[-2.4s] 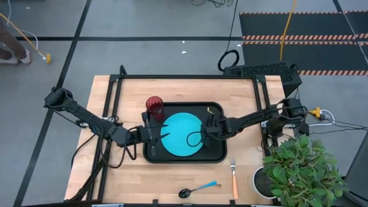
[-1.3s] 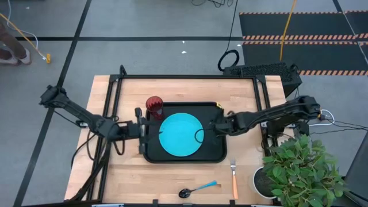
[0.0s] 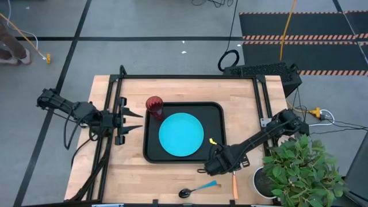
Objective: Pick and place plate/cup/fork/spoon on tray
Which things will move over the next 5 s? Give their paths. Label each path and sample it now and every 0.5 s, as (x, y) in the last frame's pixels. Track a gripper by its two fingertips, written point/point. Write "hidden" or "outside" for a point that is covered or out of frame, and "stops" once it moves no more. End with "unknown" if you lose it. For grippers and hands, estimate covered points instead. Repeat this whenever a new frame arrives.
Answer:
fork with orange handle: (234, 179) (234, 179) (234, 179) (236, 178) (231, 170) (218, 150) (219, 134) (215, 132) stops
robot's right gripper: (226, 169)/(232, 167) (228, 173)/(234, 171) (230, 172)/(235, 171) (235, 173)/(236, 173) (234, 170)/(234, 170) (216, 146)/(216, 146) (219, 130)/(219, 130) (211, 127)/(211, 127) (208, 125)/(211, 124) (212, 120)/(216, 117) (213, 124)/(217, 121)

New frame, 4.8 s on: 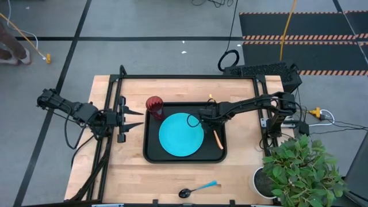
robot's right gripper: (213, 124)/(217, 121) (214, 123)/(219, 120) (211, 123)/(215, 120) (218, 135)/(222, 132) (218, 136)/(222, 133) (198, 132)/(200, 128) (207, 129)/(209, 126) (207, 132)/(210, 129) (208, 132)/(211, 129) (209, 132)/(209, 131) (215, 130)/(215, 130)

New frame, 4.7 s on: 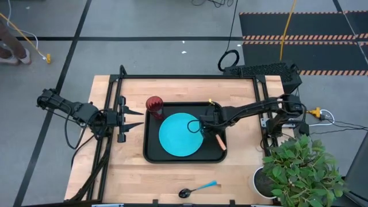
robot's right gripper: (213, 131)/(213, 131) (215, 129)/(215, 129) (214, 130)/(215, 130) (213, 131)/(214, 131) (212, 131)/(216, 131) (211, 128)/(215, 128) (196, 146)/(197, 143) (187, 146)/(187, 142) (184, 156)/(183, 151) (197, 176)/(196, 171) (201, 188)/(200, 183)

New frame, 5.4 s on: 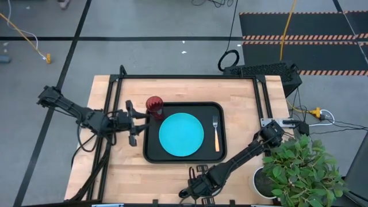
spoon with blue handle: (197, 189) (197, 188) (197, 181) (198, 157) (199, 137) (202, 134) (205, 131) (207, 131) (209, 132) (208, 134) (208, 136)
robot's left gripper: (152, 116)/(153, 123) (155, 118)/(156, 125) (154, 120)/(155, 128) (154, 121)/(155, 129) (152, 117)/(153, 125) (147, 115)/(148, 123) (144, 115)/(144, 123) (138, 117)/(138, 125) stops
robot's right gripper: (201, 192)/(200, 187) (202, 187)/(201, 182) (203, 181)/(203, 180) (205, 161)/(205, 161) (202, 139)/(202, 139) (210, 124)/(210, 124) (203, 132)/(203, 132) (206, 135)/(206, 135) (208, 136)/(208, 136) (206, 136)/(206, 136) (205, 138)/(206, 138)

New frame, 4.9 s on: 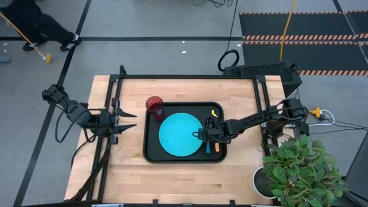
robot's left gripper: (138, 117)/(137, 125) (138, 117)/(137, 125) (138, 117)/(137, 125) (138, 117)/(137, 125) (138, 117)/(137, 125) (138, 117)/(137, 125) (138, 117)/(137, 125) (138, 117)/(138, 125) (139, 117)/(139, 125) (147, 110)/(149, 117) (149, 99)/(152, 106)
robot's right gripper: (206, 138)/(207, 138) (204, 138)/(204, 139) (204, 137)/(204, 137) (203, 137)/(203, 138) (203, 137)/(203, 137) (202, 136)/(203, 137) (201, 135)/(204, 136) (203, 127)/(206, 127) (206, 126)/(208, 124) (208, 119)/(210, 116) (200, 116)/(202, 112)

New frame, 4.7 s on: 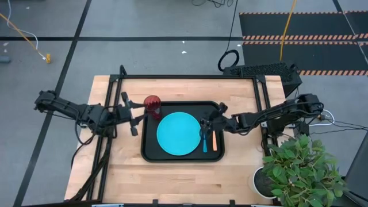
robot's left gripper: (149, 105)/(151, 112) (149, 97)/(152, 104) (151, 95)/(154, 102) (152, 93)/(155, 99) (152, 93)/(155, 100) (152, 93)/(155, 100) (152, 93)/(155, 100) (152, 94)/(155, 101) (152, 96)/(155, 102) (155, 102)/(157, 109) (158, 103)/(160, 110)
robot's right gripper: (203, 116)/(205, 113) (199, 114)/(200, 111) (198, 109)/(200, 106) (194, 113)/(195, 109) (192, 115)/(193, 111) (192, 116)/(192, 113) (191, 117)/(191, 113) (192, 113)/(193, 109) (205, 114)/(205, 110) (204, 112)/(204, 108) (207, 108)/(208, 105)

